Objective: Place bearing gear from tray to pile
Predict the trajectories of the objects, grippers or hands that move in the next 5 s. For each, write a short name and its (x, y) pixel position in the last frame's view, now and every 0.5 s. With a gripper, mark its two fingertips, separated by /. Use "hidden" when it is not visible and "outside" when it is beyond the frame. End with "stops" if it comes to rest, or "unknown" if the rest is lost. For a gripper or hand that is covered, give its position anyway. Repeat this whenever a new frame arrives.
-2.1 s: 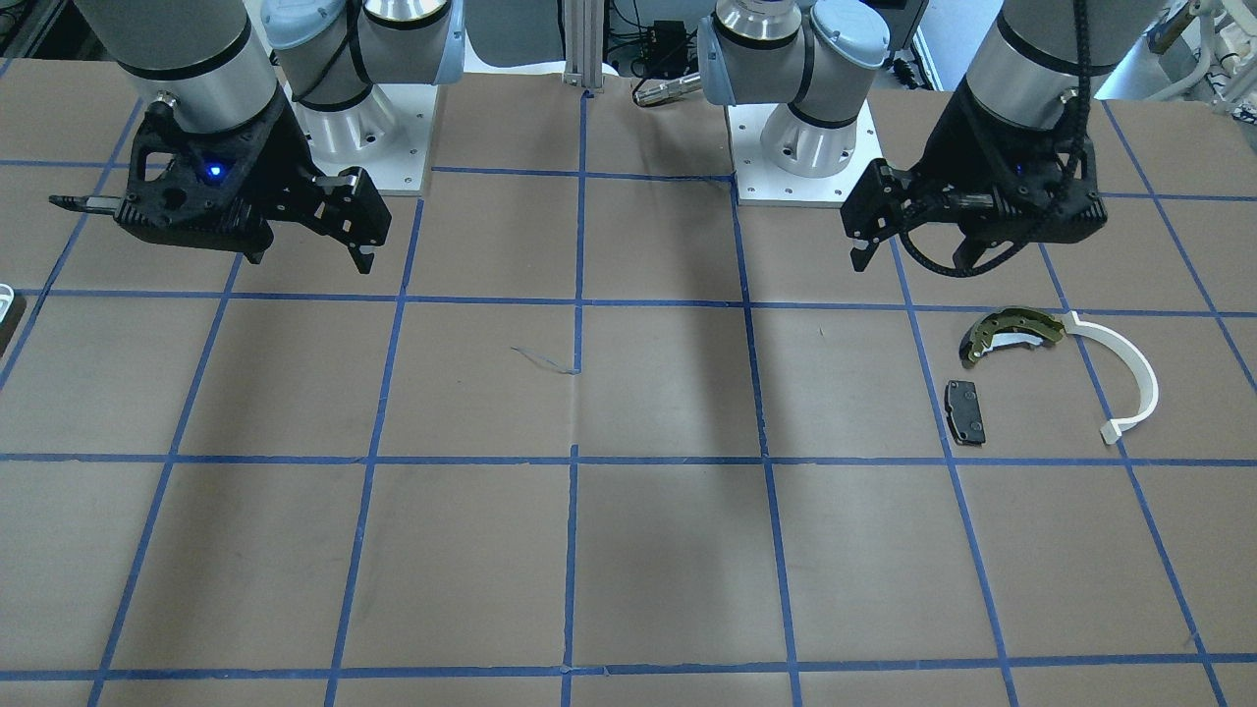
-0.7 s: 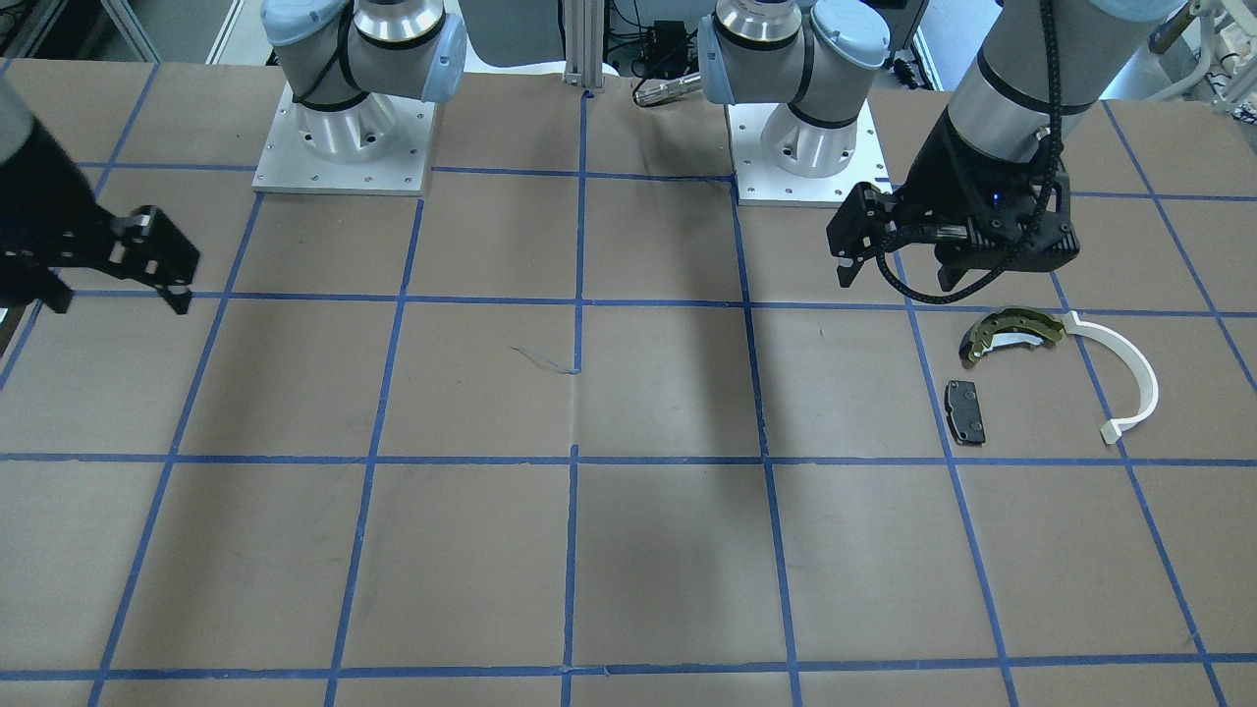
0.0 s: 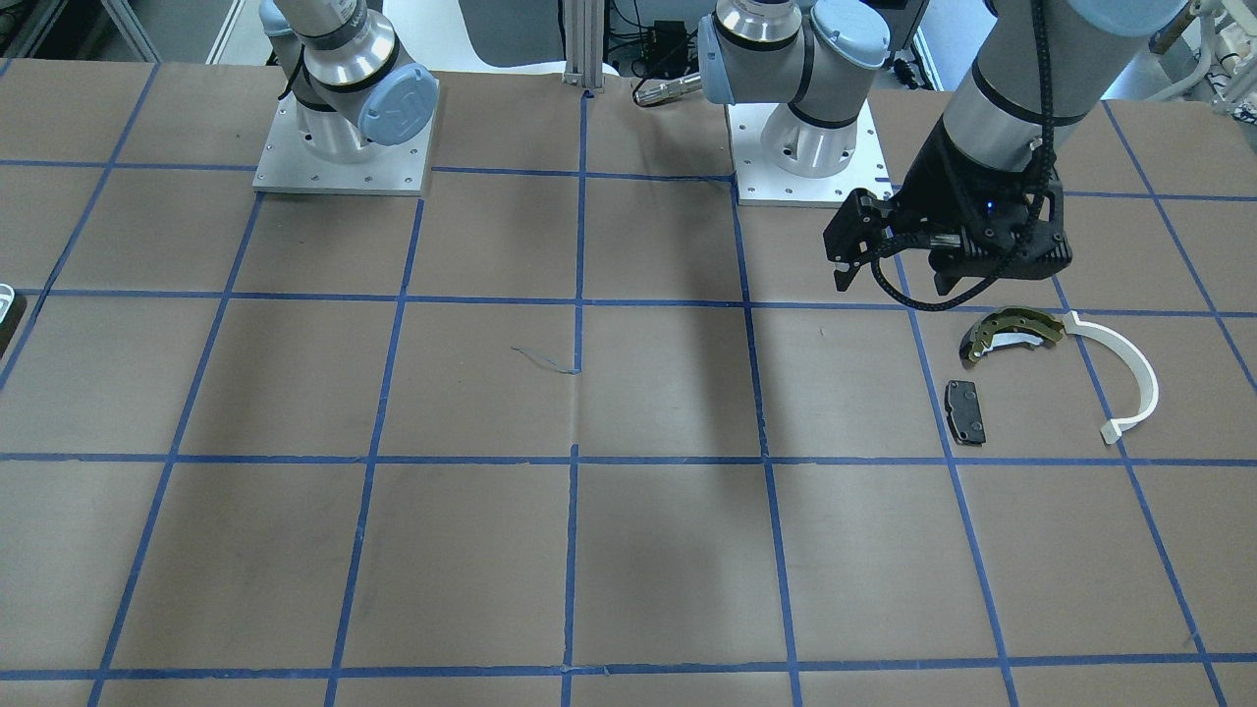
robot's left gripper: (933, 289)/(842, 285) (938, 289)/(847, 286) (935, 278)/(845, 277) (926, 259)/(836, 256) (908, 248)/(821, 244) (905, 245)/(819, 240) (904, 242)/(818, 237) (904, 240)/(818, 235) stops
robot's right gripper: outside outside outside outside outside outside outside outside outside (301, 398)/(278, 408) (536, 405)/(516, 410)

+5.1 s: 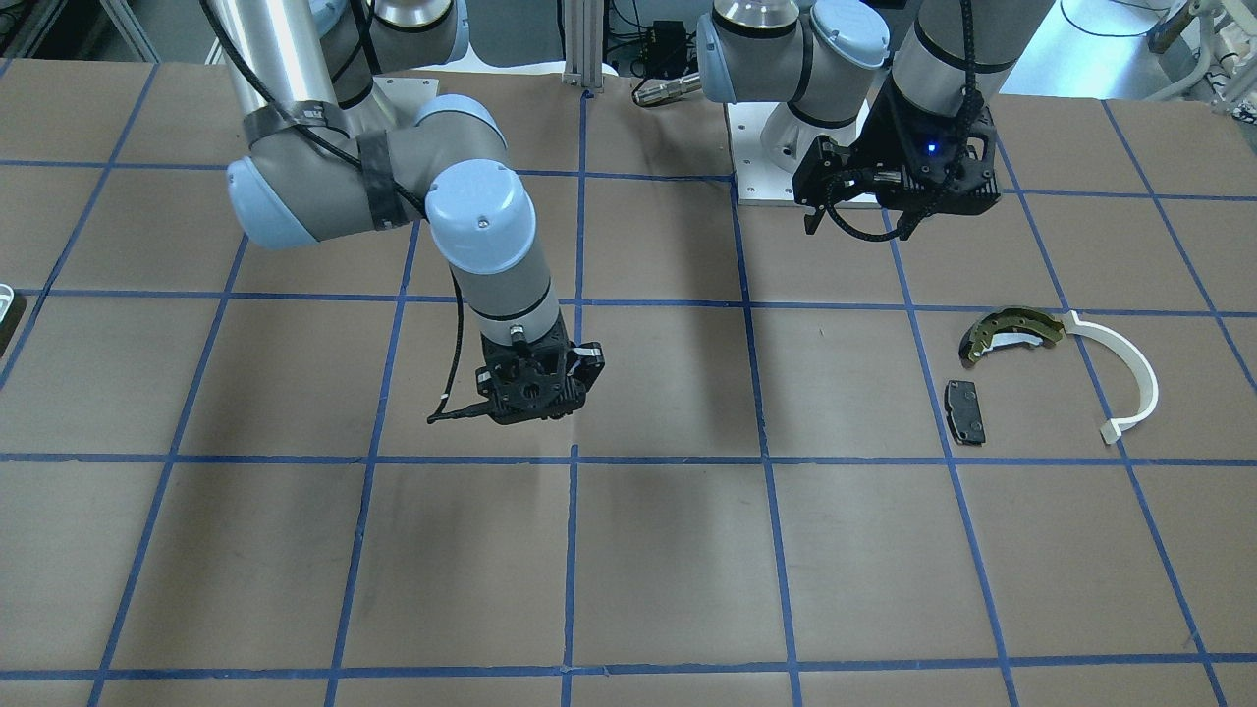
robot's left gripper: (894, 237)/(810, 231) (896, 238)/(812, 233) (887, 254)/(806, 250) (859, 290)/(780, 286) (748, 347)/(671, 341) (677, 392)/(605, 387) (642, 408)/(574, 403) (631, 413)/(575, 409) (626, 417)/(577, 414) (616, 418)/(584, 415) (617, 419)/(598, 418)
robot's right gripper: (563, 407)/(543, 412) (600, 402)/(577, 408) (592, 406)/(528, 420) (405, 418)/(327, 437) (102, 390)/(15, 418) outside outside outside outside outside outside

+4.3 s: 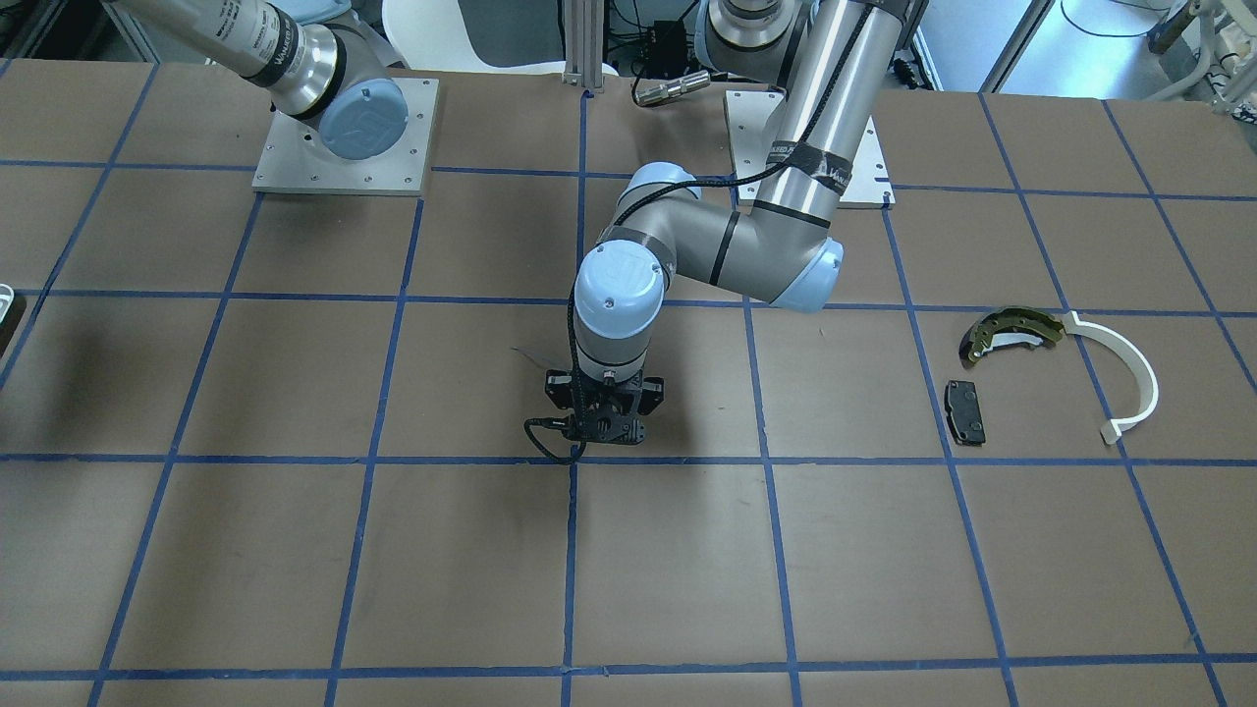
robot's left gripper: (620, 418)/(580, 415) (612, 418)/(590, 416) (665, 426)/(646, 426) (844, 424)/(823, 424) (982, 408)/(962, 408) (1049, 387)/(1030, 386) (1042, 390)/(1025, 389) (1021, 391)/(1005, 391) (1019, 398)/(997, 397) (1068, 410)/(1002, 409) (1014, 429)/(939, 430)
robot's right gripper: outside outside outside (126, 439)/(101, 449) (412, 456)/(391, 460) (566, 429)/(548, 429) (588, 435)/(567, 435) (605, 441)/(539, 444) (511, 358)/(430, 359) (389, 272)/(302, 263) (378, 271)/(279, 261)

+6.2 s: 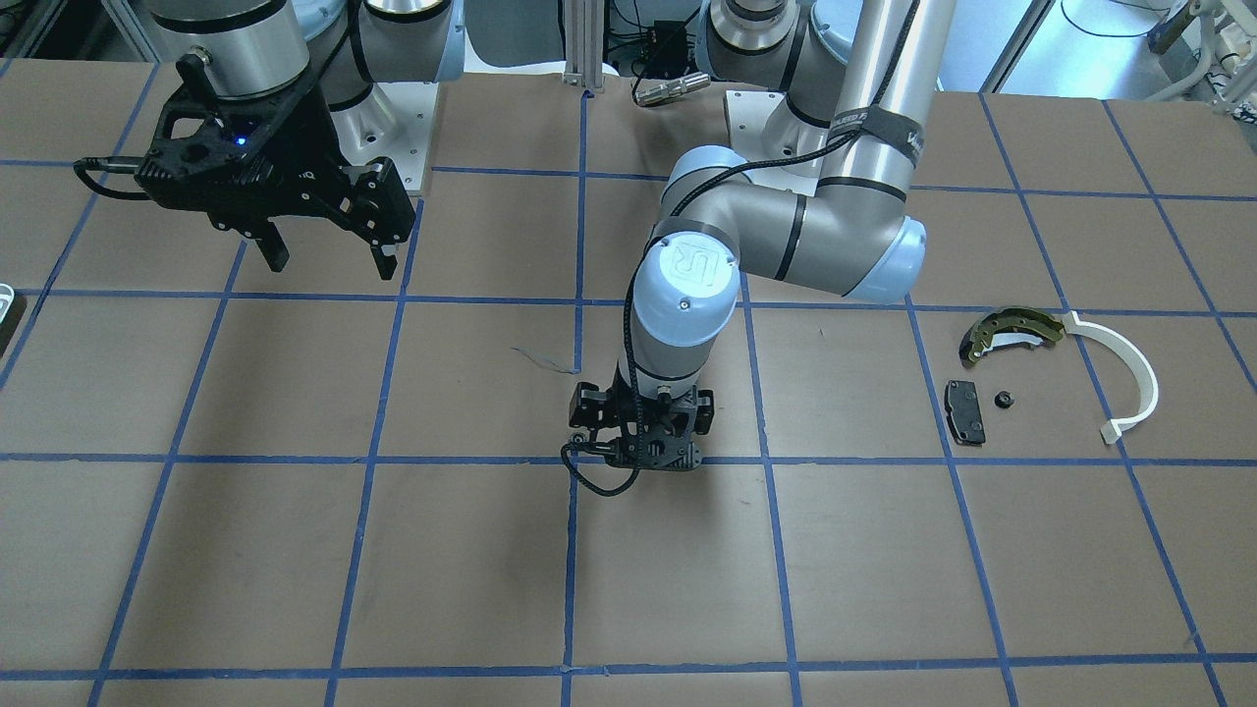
robot's left gripper: (669, 439)/(596, 435) (619, 443)/(549, 438) (605, 442)/(544, 437) (585, 442)/(558, 439) (594, 446)/(575, 444) (738, 467)/(718, 465) (974, 447)/(953, 445) (1069, 415)/(1050, 412) (1071, 404)/(1053, 401) (1051, 410)/(1034, 407) (1033, 409)/(1017, 406)

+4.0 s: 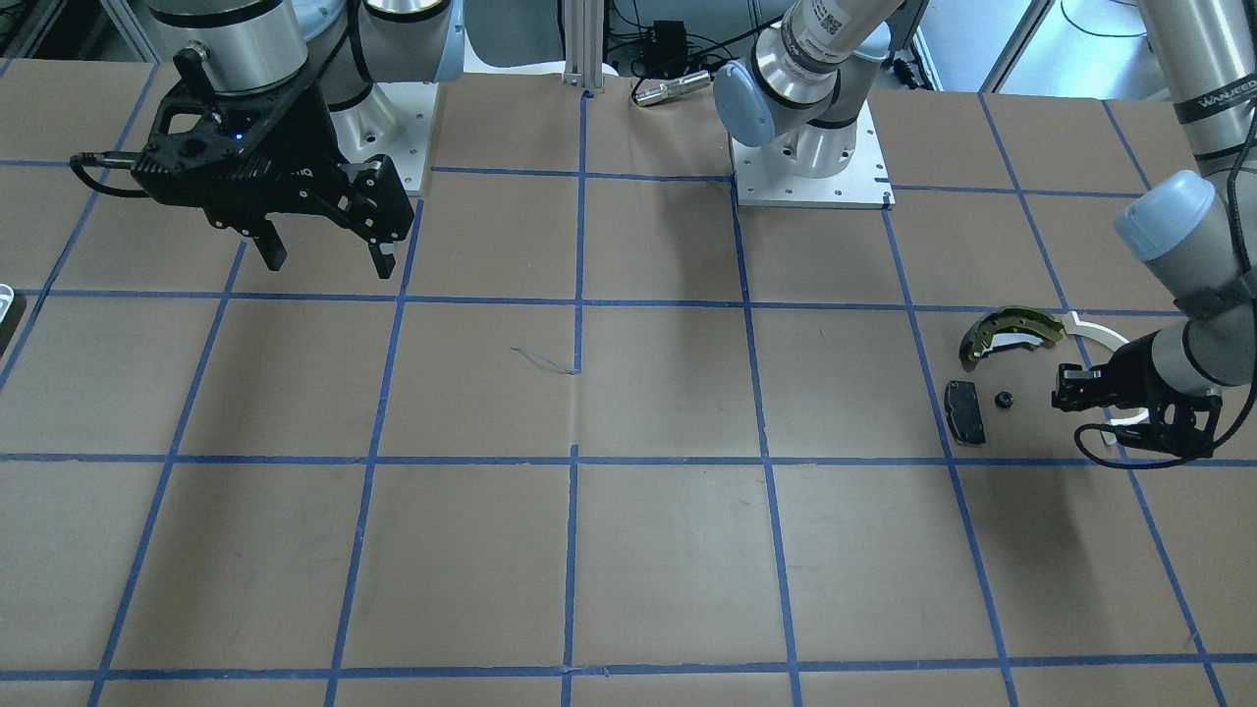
robot's left gripper: (1070, 404)/(1053, 401) (1050, 410)/(1033, 407) (1033, 409)/(1017, 406) (1033, 409)/(1016, 406) (1037, 403)/(1021, 400) (1031, 397)/(1009, 393) (1093, 399)/(1031, 390) (1140, 408)/(1067, 401) (1104, 366)/(1018, 365) (992, 321)/(900, 316) (911, 295)/(822, 296)

